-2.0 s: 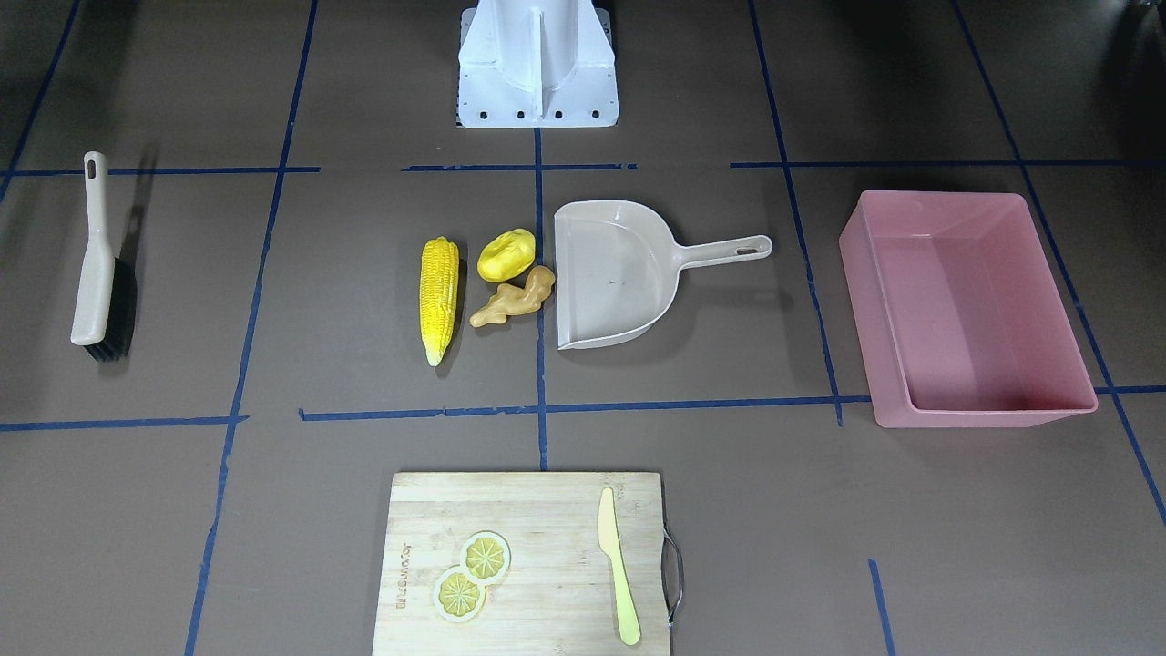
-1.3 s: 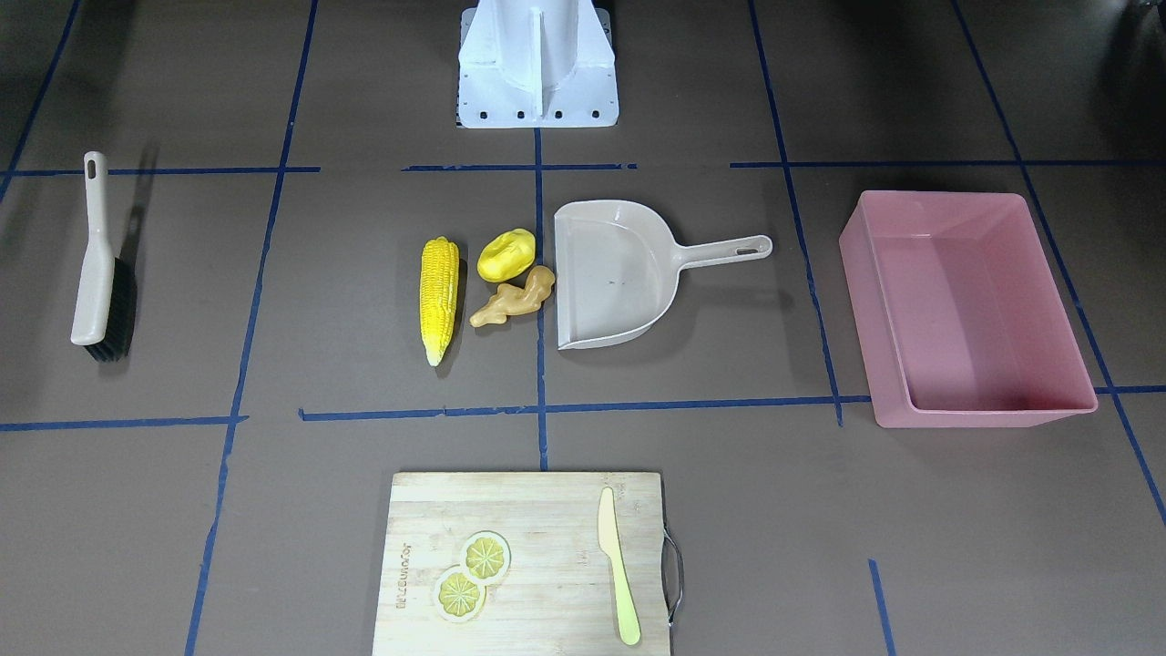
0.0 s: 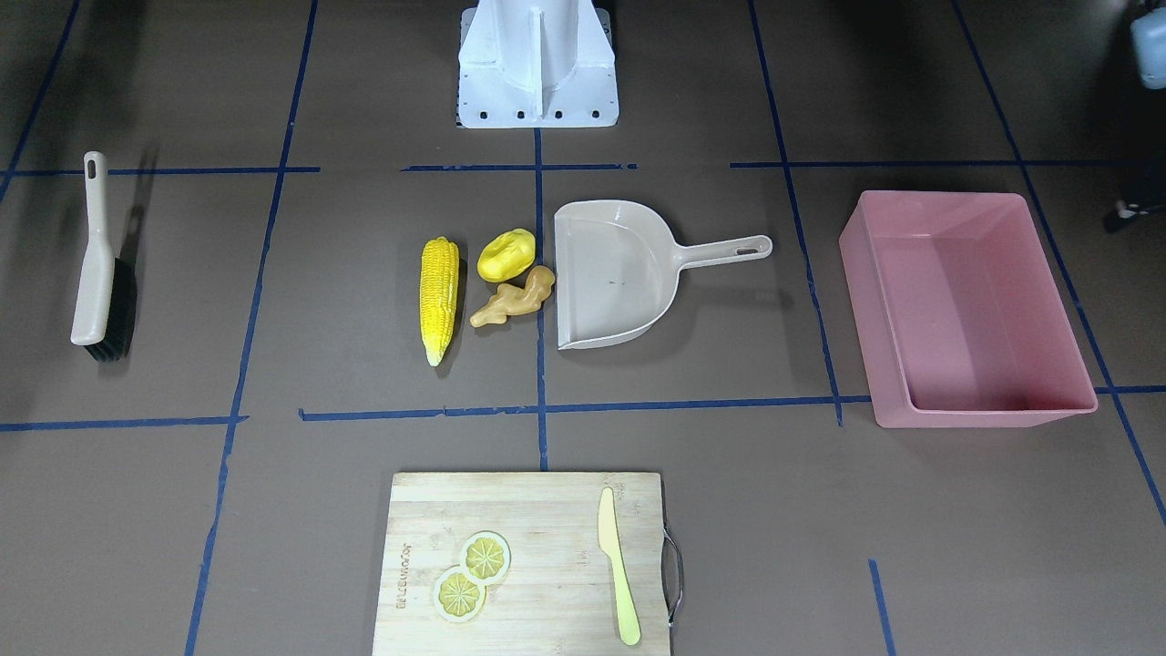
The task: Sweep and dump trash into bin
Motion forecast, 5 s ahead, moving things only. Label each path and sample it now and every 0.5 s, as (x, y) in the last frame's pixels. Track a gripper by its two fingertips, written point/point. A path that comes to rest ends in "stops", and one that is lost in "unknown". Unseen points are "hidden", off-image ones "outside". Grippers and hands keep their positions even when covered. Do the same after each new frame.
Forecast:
white hand brush with black bristles: (100, 277) (100, 277) (100, 277) (100, 277) (100, 277) (106, 277) (114, 277) (124, 276) (138, 274) (153, 272) (191, 272)
robot's left gripper: outside/(1114, 232) (979, 275)/(921, 232) (820, 295)/(776, 242) (758, 277)/(723, 225) (748, 275)/(713, 222) (745, 275)/(711, 221) (739, 274)/(709, 220) (726, 272)/(708, 217) (719, 282)/(706, 229) (713, 284)/(703, 238) (715, 276)/(710, 258)
robot's right gripper: outside outside (43, 218)/outside (81, 208)/(14, 215) (122, 207)/(58, 212) (111, 202)/(66, 206) (110, 206)/(92, 208) (135, 201)/(116, 204) (149, 200)/(130, 204) (155, 199)/(137, 203) (186, 199)/(168, 204)

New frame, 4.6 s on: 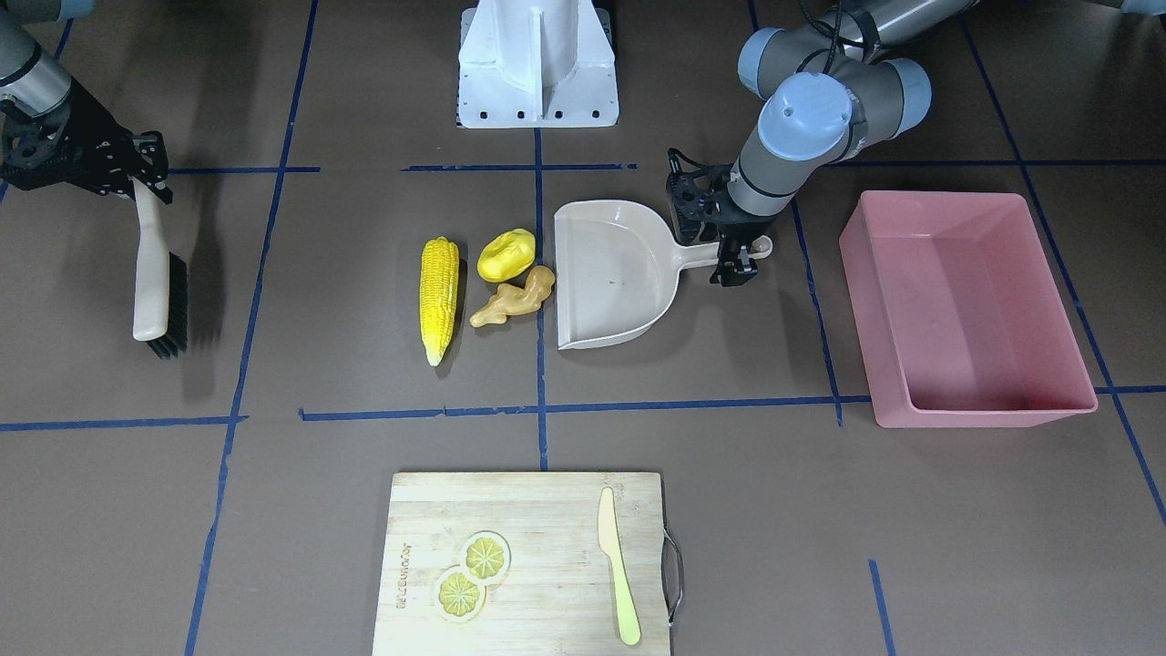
white hand brush with black bristles: (157, 272) (203, 273) (260, 270) (337, 258) (402, 247) (441, 241) (466, 235) (464, 231) (441, 222) (406, 215) (361, 222)
white dustpan: (625, 272) (627, 276) (628, 279) (626, 280) (615, 279) (588, 275) (552, 275) (527, 280) (515, 289) (506, 298) (496, 303)
yellow corn cob: (437, 297) (437, 297) (437, 297) (437, 297) (447, 297) (475, 297) (495, 299) (510, 295) (503, 297) (480, 307) (484, 304)
yellow oval potato: (507, 255) (507, 255) (507, 255) (507, 255) (512, 254) (528, 251) (546, 254) (546, 260) (531, 268) (520, 274) (515, 275)
tan ginger root: (514, 297) (514, 297) (514, 297) (514, 297) (514, 300) (515, 310) (529, 315) (530, 320) (520, 328) (518, 335) (516, 341)
robot's left gripper: (713, 282)/(704, 244) (717, 278)/(712, 259) (716, 278)/(711, 259) (716, 280)/(711, 261) (710, 278)/(705, 260) (681, 275)/(677, 257) (639, 275)/(635, 257) (618, 276)/(613, 259) (603, 279)/(597, 261) (586, 278)/(578, 261) (573, 276)/(563, 258)
robot's right gripper: (161, 198)/(142, 203) (199, 200)/(181, 205) (266, 198)/(249, 203) (354, 181)/(337, 184) (409, 167)/(391, 169) (439, 165)/(422, 168) (470, 162)/(452, 165) (473, 159)/(456, 162) (442, 140)/(423, 142) (426, 132)/(407, 133) (405, 132)/(385, 134)

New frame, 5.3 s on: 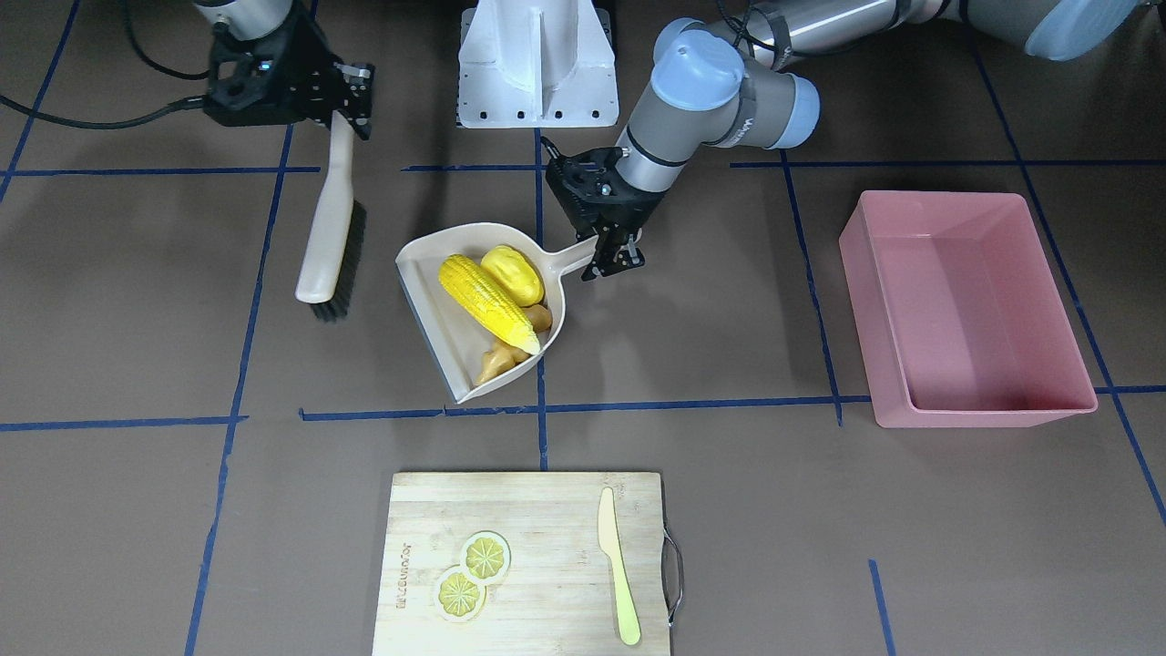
white hand brush with black bristles: (332, 226) (278, 244) (225, 262) (195, 272) (192, 272) (193, 275) (197, 280) (200, 285) (197, 289) (195, 292) (188, 294)
white dustpan: (490, 306) (623, 318) (755, 329) (905, 331) (1038, 329) (1104, 338) (1126, 337) (1104, 331) (966, 316) (828, 301) (701, 283)
yellow corn cob: (486, 302) (614, 311) (742, 320) (886, 319) (1007, 317) (1053, 331) (988, 289) (936, 254) (934, 251) stops
yellow oval potato: (512, 275) (641, 283) (770, 291) (916, 293) (1047, 293) (1117, 304) (1031, 297) (961, 291) stops
tan ginger root: (514, 344) (650, 360) (786, 375) (940, 378) (1074, 374) (1137, 381) (1023, 363) (930, 350) stops
robot's left gripper: (584, 281)/(574, 263) (668, 291)/(656, 271) (818, 297)/(804, 275) (999, 299)/(981, 277) (1153, 299)/(1131, 279) outside outside outside outside (978, 307)/(968, 284) (792, 283)/(788, 263)
robot's right gripper: (358, 133)/(338, 134) (287, 159)/(267, 157) (240, 177)/(219, 175) (224, 180)/(202, 178) (222, 180)/(201, 178) (222, 184)/(201, 182) (227, 193)/(206, 192) (228, 195)/(207, 194) (228, 196)/(207, 194) (235, 211)/(214, 211) (214, 210)/(195, 210)

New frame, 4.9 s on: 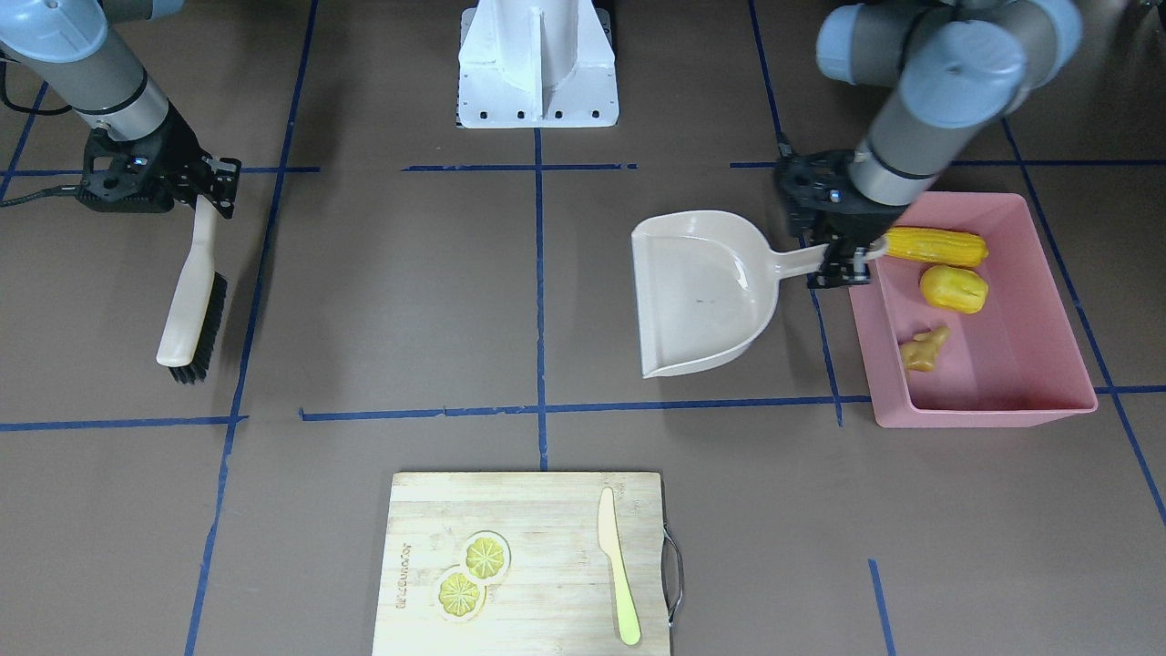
white hand brush with black bristles: (193, 295) (166, 287) (155, 283) (152, 284) (149, 286) (146, 285) (141, 279) stops
white dustpan: (714, 288) (641, 260) (617, 254) (618, 266) stops
robot's left gripper: (816, 289)/(811, 268) (722, 256)/(719, 237) (701, 255)/(699, 236) (704, 271)/(701, 252) (711, 284)/(705, 245) (723, 290)/(713, 236) (727, 290)/(715, 236) (726, 289)/(715, 236) (763, 291)/(746, 237) (966, 311)/(919, 257) outside/(1117, 271)
robot's right gripper: (220, 212)/(200, 212) (192, 203)/(172, 202) (183, 201)/(163, 200) (181, 202)/(161, 201) (181, 207)/(162, 207) (161, 209)/(143, 208) (156, 205)/(139, 205) (167, 207)/(130, 207) (141, 205)/(82, 206) (44, 199)/outside outside

